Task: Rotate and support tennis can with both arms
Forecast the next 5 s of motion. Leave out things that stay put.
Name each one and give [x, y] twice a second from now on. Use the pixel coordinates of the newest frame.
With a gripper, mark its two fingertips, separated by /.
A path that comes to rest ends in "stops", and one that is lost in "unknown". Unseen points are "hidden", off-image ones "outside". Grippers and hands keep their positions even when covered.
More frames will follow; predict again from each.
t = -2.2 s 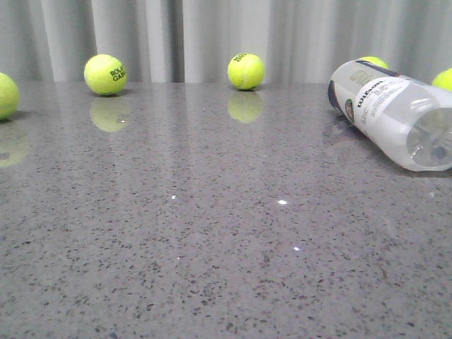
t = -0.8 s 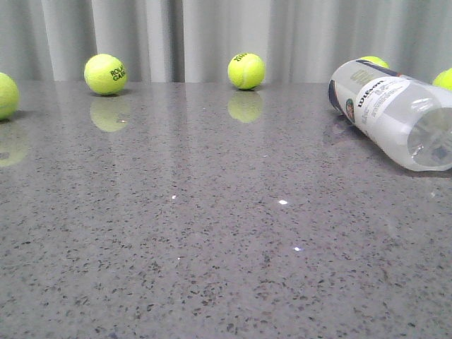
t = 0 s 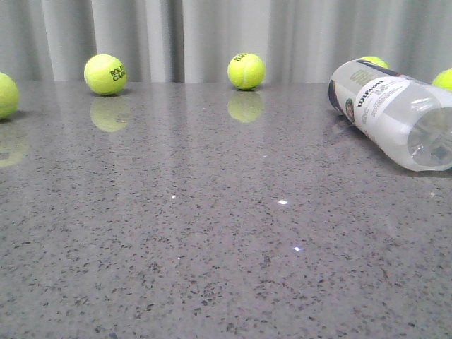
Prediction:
Wilson tennis ball can: [391, 112] [391, 112] [405, 114] [403, 97] [312, 66] [267, 103] [259, 114] [259, 117] [260, 119] [263, 127] [273, 154]
robot's right gripper: outside [445, 2]/outside [380, 84]/[435, 90] [382, 84]/[425, 88] [292, 46]/[306, 29] [252, 116]/[247, 91] [248, 125]/[244, 95] [247, 116]/[244, 86] [249, 82]/[248, 53] [260, 19]/[290, 7] outside

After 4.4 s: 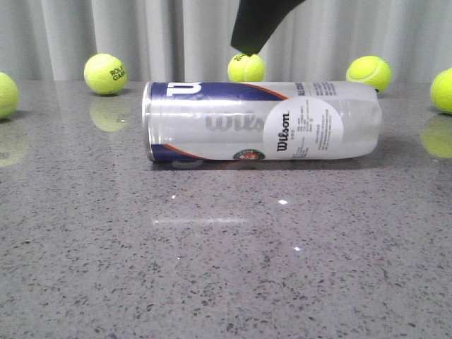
Wilson tennis ball can: [261, 121] [271, 149] [281, 176] [288, 193] [278, 168] [269, 143] [263, 127] [265, 132] [272, 150] [280, 168] [273, 151]
robot's right gripper: [251, 29]/[274, 13] outside outside outside outside outside stops

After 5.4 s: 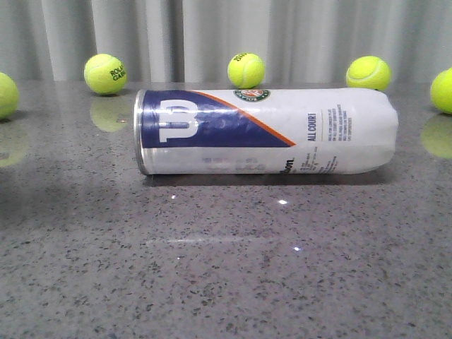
Wilson tennis ball can: [266, 131] [263, 126] [269, 141] [259, 108] [86, 47] [0, 59] [2, 70] [4, 66] [8, 64] stops
robot's left gripper: outside [79, 74]/[109, 15] [159, 127]/[180, 89] [176, 59]/[178, 55] outside outside outside outside outside outside outside

